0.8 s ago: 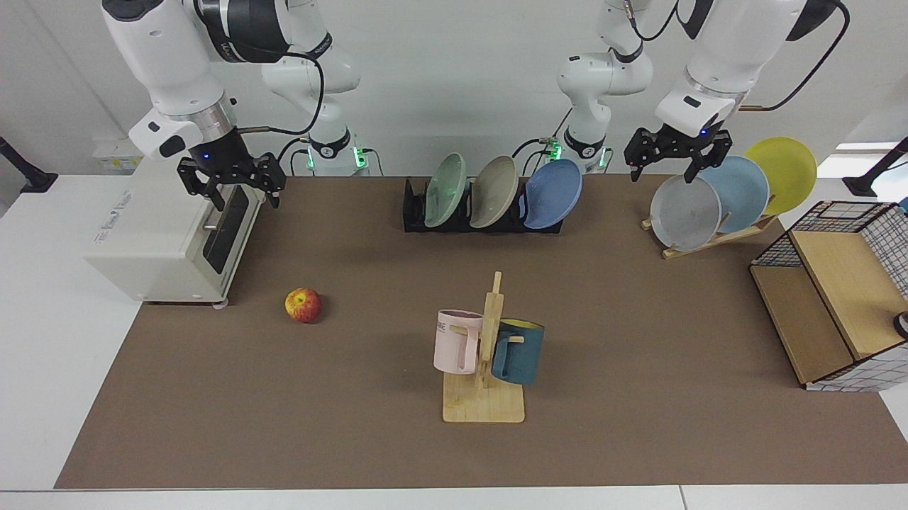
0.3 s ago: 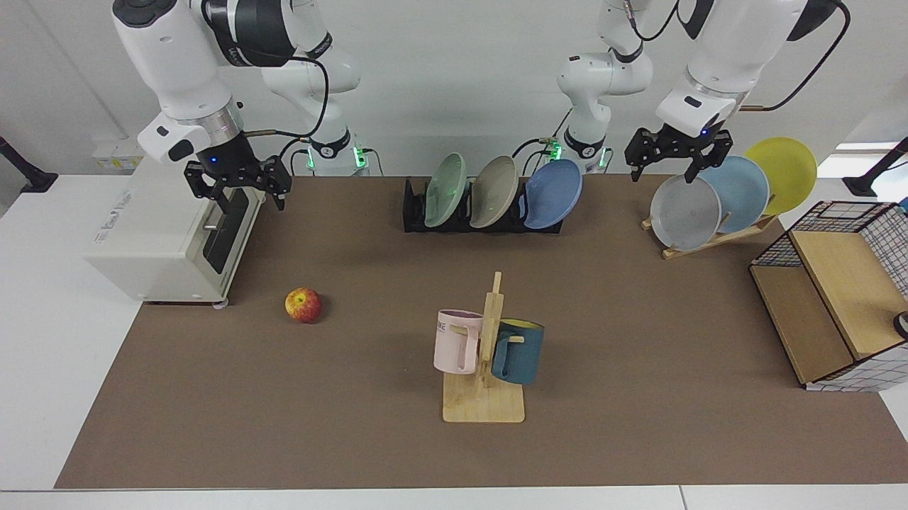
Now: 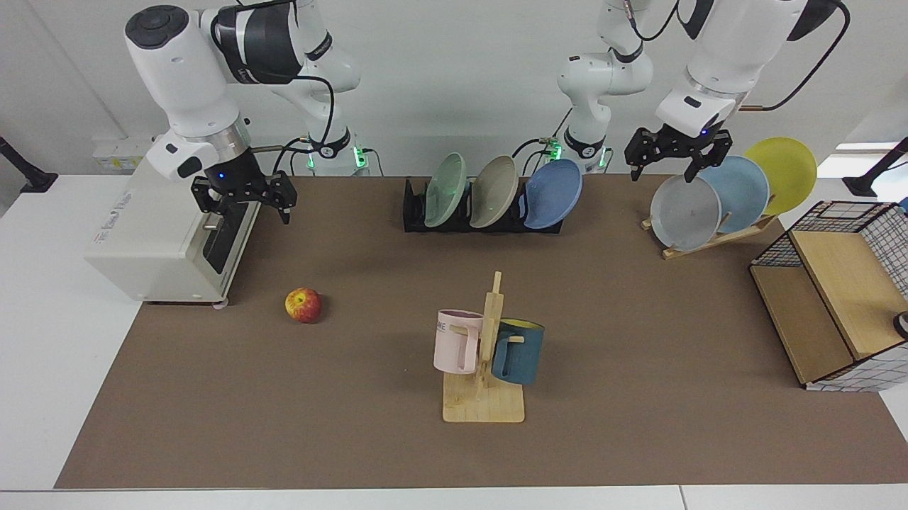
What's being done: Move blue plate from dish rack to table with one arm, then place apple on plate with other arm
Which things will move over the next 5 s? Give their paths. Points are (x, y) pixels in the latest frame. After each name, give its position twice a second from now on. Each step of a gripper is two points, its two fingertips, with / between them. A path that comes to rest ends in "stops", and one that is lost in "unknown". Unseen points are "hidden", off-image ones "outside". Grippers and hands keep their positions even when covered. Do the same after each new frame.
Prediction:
blue plate: (552, 194) (552, 194) (552, 194) (552, 194) (552, 194) (559, 182) (580, 195) (547, 246) (500, 271) (486, 280) (478, 285)
red-yellow apple: (302, 305) (302, 305) (302, 305) (302, 305) (302, 305) (302, 305) (303, 300) (291, 270) (282, 249) (284, 247) (304, 251)
left gripper: (230, 224)/(287, 222) (248, 266)/(300, 262) (271, 294)/(318, 290) (280, 312)/(322, 307) (284, 317)/(323, 312) (285, 317)/(322, 313) (288, 310)/(325, 307) (274, 280)/(313, 279) (265, 260)/(306, 258) (267, 258)/(308, 257) (287, 261)/(327, 261)
right gripper: (634, 180)/(690, 181) (617, 175)/(668, 178) (585, 187)/(626, 191) (565, 188)/(601, 194) (567, 182)/(582, 188) (576, 166)/(586, 172) (606, 174)/(613, 182) (578, 229)/(582, 239) (530, 255)/(534, 264) (515, 263)/(528, 270) (526, 255)/(555, 263)

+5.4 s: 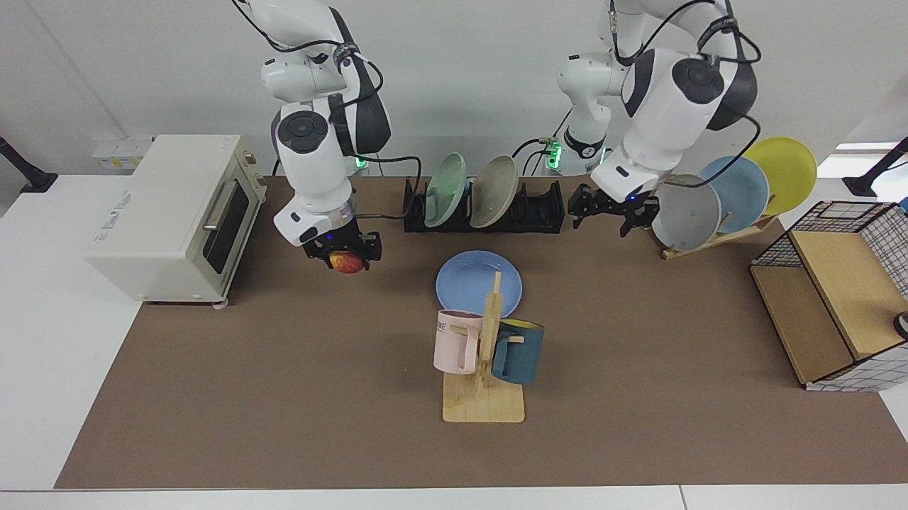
red-yellow apple: (346, 259) (404, 258) (448, 261) (473, 269) (480, 278) stops
left gripper: (331, 268)/(367, 268) (387, 265)/(422, 268) (431, 266)/(466, 272) (456, 274)/(490, 281) (462, 282)/(500, 289) (457, 276)/(501, 284) (423, 269)/(470, 275) (346, 278)/(396, 279) (269, 268)/(322, 265) (232, 240)/(288, 238) (221, 230)/(278, 229)
right gripper: (575, 228)/(623, 237) (629, 189)/(682, 194) (644, 186)/(700, 188) stops

